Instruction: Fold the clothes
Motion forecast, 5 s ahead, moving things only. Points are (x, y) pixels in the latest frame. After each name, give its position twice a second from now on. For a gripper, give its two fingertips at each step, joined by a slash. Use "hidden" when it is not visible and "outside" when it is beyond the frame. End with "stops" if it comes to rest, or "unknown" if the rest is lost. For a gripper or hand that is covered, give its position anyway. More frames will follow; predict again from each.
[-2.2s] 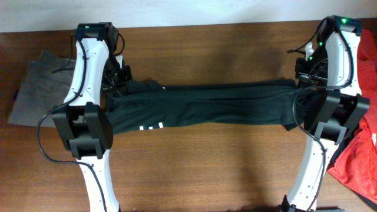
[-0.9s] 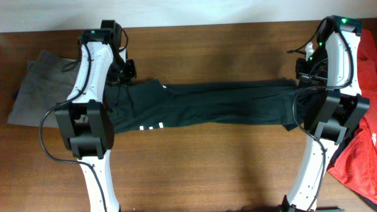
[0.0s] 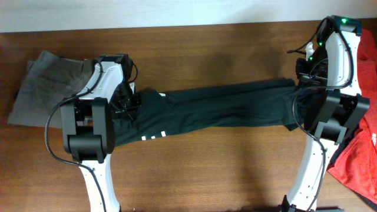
dark green Nike shirt: (196, 110) (193, 111) (193, 111) (193, 111) (193, 111) (193, 111) (193, 111) (199, 106) (219, 97) (219, 95) (209, 97)
dark navy garment: (327, 116) (327, 116) (328, 116) (334, 115) stops
robot's left gripper: (134, 119)/(134, 119) (126, 119)/(126, 119) (126, 118)/(126, 118) (126, 118)/(126, 118) (127, 118)/(127, 118) (127, 117)/(127, 117) (127, 117)/(127, 117) (128, 115)/(128, 115) (137, 94)/(145, 90) stops
robot's right gripper: (299, 87)/(302, 88) (311, 90)/(316, 91) (300, 107)/(303, 108) (338, 107)/(342, 108) (316, 83)/(324, 85) (281, 86)/(297, 87) (268, 96)/(280, 96) (273, 99)/(274, 99) (312, 73)/(313, 73) (267, 65)/(268, 65) (226, 76)/(227, 76)

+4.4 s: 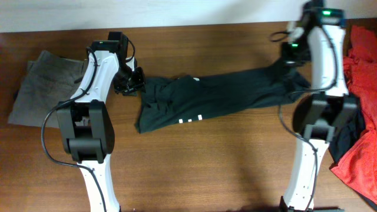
dark green Nike shirt: (221, 94) (211, 97) (201, 99) (201, 99) (201, 99) (201, 99) (202, 99) (203, 98) (204, 97) (210, 95) (218, 94)
robot's right gripper: (283, 66)/(284, 66) (231, 73)/(232, 73) (215, 84)/(220, 82) (209, 87)/(217, 84) (218, 86)/(230, 83) (197, 90)/(213, 84) (194, 100)/(210, 93) (203, 102)/(209, 99) (217, 85)/(217, 85) (286, 67)/(287, 67) (308, 66)/(310, 66)

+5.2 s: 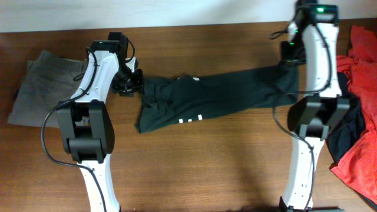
robot's right gripper: (288, 65)/(290, 65) (234, 72)/(237, 71) (243, 76)/(254, 73) (247, 92)/(258, 89) (251, 88)/(263, 86) (248, 83)/(263, 81) (254, 80)/(269, 78) (248, 82)/(265, 80) (248, 86)/(261, 85) (255, 86)/(258, 86) (258, 81)/(260, 81)

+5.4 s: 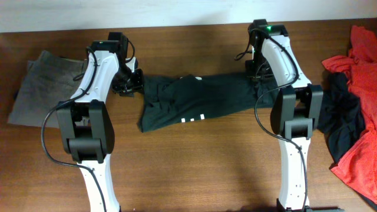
dark green Nike shirt: (215, 95) (216, 95) (214, 96) (212, 96) (211, 97) (211, 97) (212, 97) (201, 96) (172, 93) (169, 93) (190, 94)
robot's left gripper: (135, 95)/(144, 93) (135, 94)/(144, 92) (135, 94)/(144, 92) (135, 94)/(144, 92) (133, 95)/(146, 92) (134, 94)/(152, 90) (147, 102)/(163, 97) (162, 105)/(162, 105) (121, 93)/(121, 93) (136, 86)/(137, 86) (174, 73)/(175, 73)
robot's right gripper: (258, 82)/(262, 81) (266, 83)/(266, 83) (247, 83)/(247, 83) (227, 87)/(238, 83) (231, 79)/(244, 76) (249, 74)/(263, 72) (250, 74)/(263, 72) (250, 74)/(263, 72) (252, 74)/(265, 72) (254, 75)/(268, 73) (268, 76)/(283, 76)

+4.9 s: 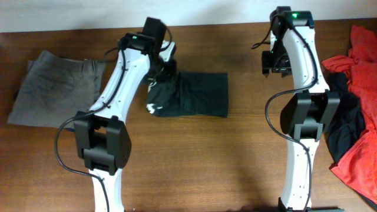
dark green Nike shirt: (188, 94) (197, 94) (201, 94) (205, 93) stops
robot's left gripper: (168, 78)/(169, 78) (198, 73)/(199, 73) (207, 74)/(208, 75) (214, 75)/(235, 85) (199, 68)/(220, 77) (169, 65)/(190, 69) (168, 82)/(187, 86) (167, 83)/(187, 86) (167, 84)/(187, 87) (165, 91)/(185, 94) (162, 90)/(185, 91)
robot's right gripper: (267, 76)/(282, 76) (268, 77)/(283, 77) (268, 78)/(283, 78) (268, 78)/(283, 78) (265, 79)/(280, 78) (229, 80)/(241, 80) (201, 94)/(213, 90) (215, 105)/(217, 105) (235, 103)/(237, 103) (240, 107)/(243, 106) (245, 74)/(253, 73)

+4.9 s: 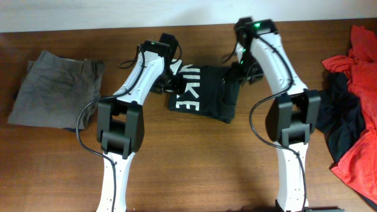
dark green Nike shirt: (204, 92) (204, 92) (203, 92) (193, 87) (183, 80) (186, 80) (187, 81) (182, 81) (171, 81) stops
robot's left gripper: (162, 92)/(183, 94) (172, 94)/(197, 94) (177, 101)/(200, 101) (159, 80)/(182, 80) (142, 81)/(162, 73) (165, 97)/(186, 89) (171, 107)/(192, 100) (171, 108)/(177, 106) (140, 108)/(156, 97) (144, 107)/(159, 95) (146, 115)/(161, 101)
robot's right gripper: (243, 81)/(250, 80) (239, 53)/(247, 51) (234, 77)/(243, 75) (226, 95)/(235, 93) (208, 105)/(216, 102) (233, 79)/(245, 76) (246, 78)/(259, 76) stops

